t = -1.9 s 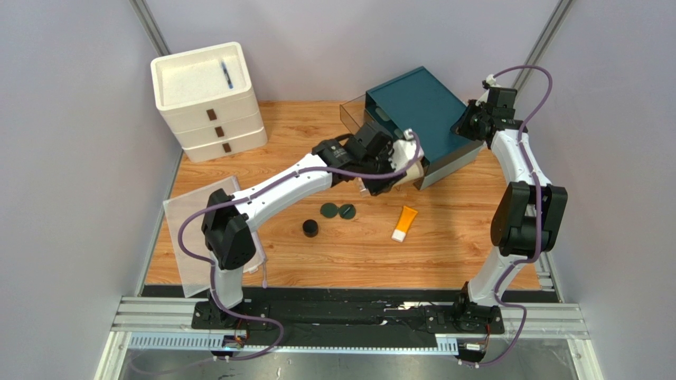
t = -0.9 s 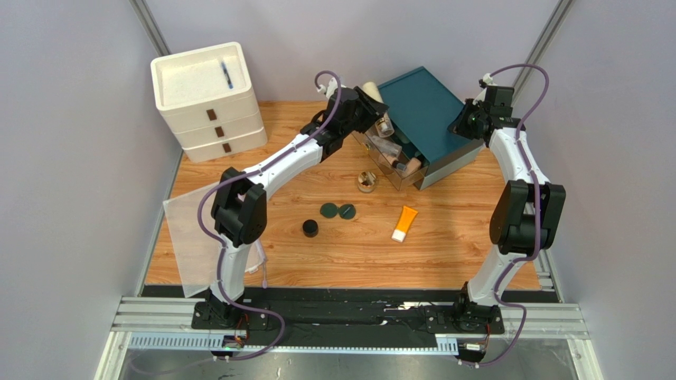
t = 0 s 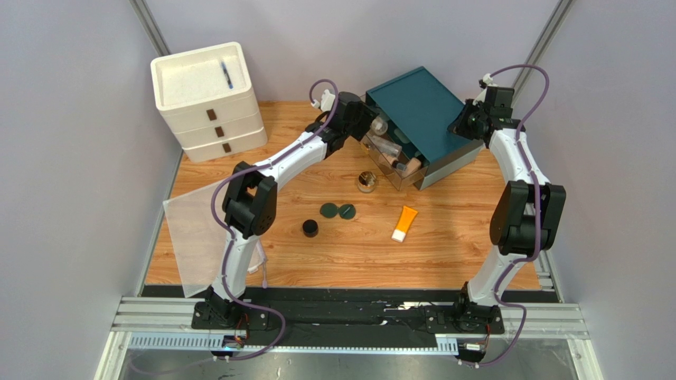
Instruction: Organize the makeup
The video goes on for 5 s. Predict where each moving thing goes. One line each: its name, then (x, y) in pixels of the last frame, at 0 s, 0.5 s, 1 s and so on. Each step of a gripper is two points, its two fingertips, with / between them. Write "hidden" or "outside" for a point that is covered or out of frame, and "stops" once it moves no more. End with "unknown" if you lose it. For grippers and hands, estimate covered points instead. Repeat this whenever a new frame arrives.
orange tube with white cap: (405, 223) (405, 223) (405, 223) (405, 223) (405, 223) (405, 223) (406, 223) (396, 203) (385, 136) (377, 110) (370, 124)
left gripper: (368, 128)/(376, 115) (386, 90)/(360, 72) (414, 163)/(416, 136) (404, 226)/(426, 198) (399, 243)/(424, 220) (407, 242)/(430, 221) (403, 231)/(413, 219) (391, 212)/(399, 200) (384, 146)/(384, 133) (375, 118)/(376, 108) (379, 107)/(368, 86)

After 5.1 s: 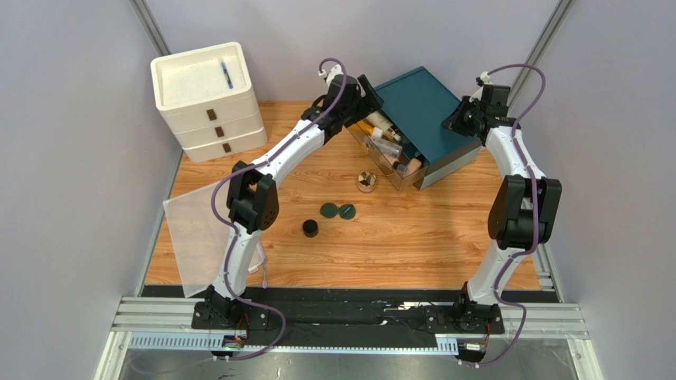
orange tube with white cap: (369, 129) (368, 128) (371, 124) (379, 119) stops
deep clear drawer: (387, 139) (387, 139) (392, 137) (402, 132) (407, 130) stops
left gripper: (381, 103)/(365, 78) (355, 136)/(357, 133) (360, 148)/(363, 145) (381, 146)/(385, 141) (389, 155)/(396, 147) (380, 161)/(392, 149) (377, 158)/(389, 145) (377, 159)/(389, 148) (380, 153)/(391, 141) (383, 158)/(391, 146) (379, 166)/(388, 159)

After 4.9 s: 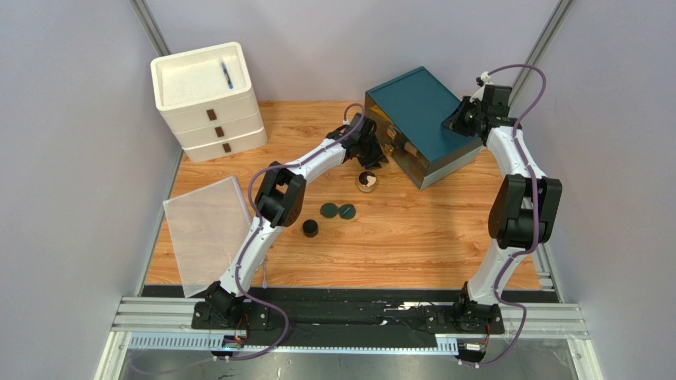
shallow clear drawer: (407, 147) (407, 147) (407, 147) (407, 147) (407, 147) (407, 147) (405, 148) (398, 151) (387, 155) stops
left gripper: (378, 167)/(388, 159) (380, 164)/(389, 156) (381, 161)/(390, 152) (381, 153)/(389, 144) (377, 148)/(385, 140) (380, 154)/(388, 146) (380, 156)/(387, 149) (367, 160)/(375, 152) (340, 164)/(351, 158) (329, 161)/(349, 158) (302, 190)/(325, 194)

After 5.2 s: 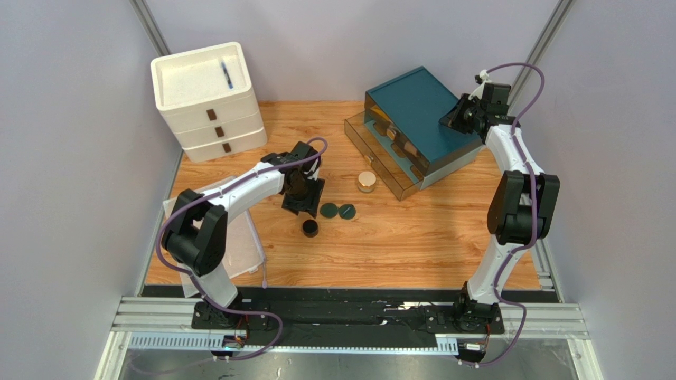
small black jar: (309, 228) (309, 228) (316, 219) (354, 176) (384, 157) (399, 162) (402, 174) (404, 180) stops
left gripper: (289, 210)/(314, 215) (296, 223)/(316, 228) (306, 218)/(324, 223) (344, 179)/(362, 180) (374, 161)/(392, 159) (387, 164)/(404, 163) (380, 161)/(399, 160) (359, 168)/(381, 173) (351, 179)/(374, 184) stops

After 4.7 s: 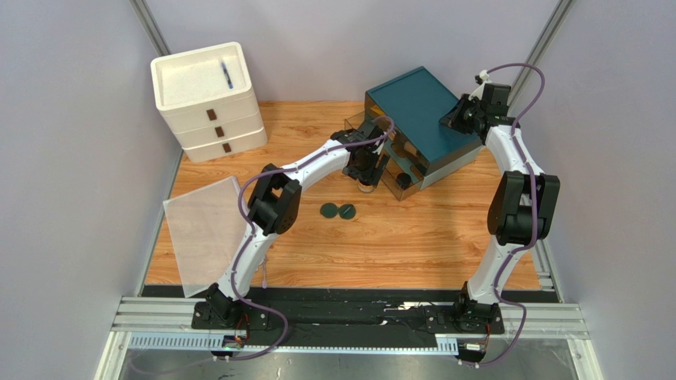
gold-lidded jar: (367, 182) (361, 179) (363, 157) (395, 145) (395, 159) (396, 165) (398, 161) (395, 165) (391, 167) stops
dark green round puff: (328, 210) (328, 210) (328, 210) (328, 210) (328, 210) (328, 210) (328, 210) (328, 210) (328, 209) (335, 198) (363, 141)
left gripper: (355, 180)/(376, 185) (351, 178)/(370, 182) (353, 159)/(372, 161) (385, 146)/(404, 145) (385, 155)/(404, 155) (382, 161)/(402, 162) (348, 183)/(370, 186) (318, 212)/(346, 219) (321, 210)/(336, 214) (330, 198)/(340, 202) (356, 150)/(365, 149)

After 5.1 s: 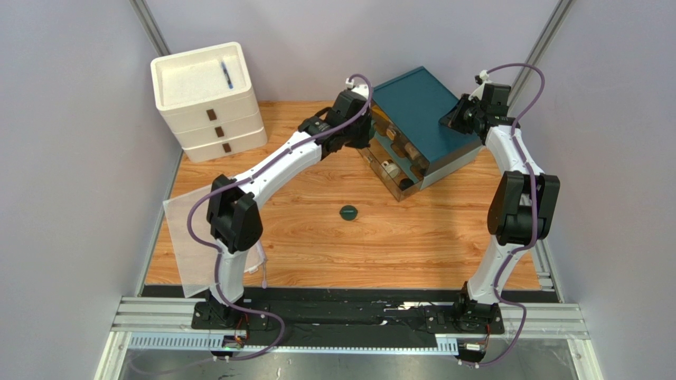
dark green round puff with ribbon: (349, 212) (349, 212) (349, 212) (349, 212) (353, 212) (356, 211) (376, 138) (372, 128) (373, 148) stops
left gripper: (360, 142)/(369, 141) (364, 139)/(376, 138) (343, 162)/(364, 163) (334, 206)/(353, 213) (345, 208)/(354, 211) (349, 205)/(355, 207) (366, 140)/(372, 139) (364, 128)/(372, 127) (357, 139)/(372, 139) (349, 152)/(359, 151) (359, 158)/(364, 156)

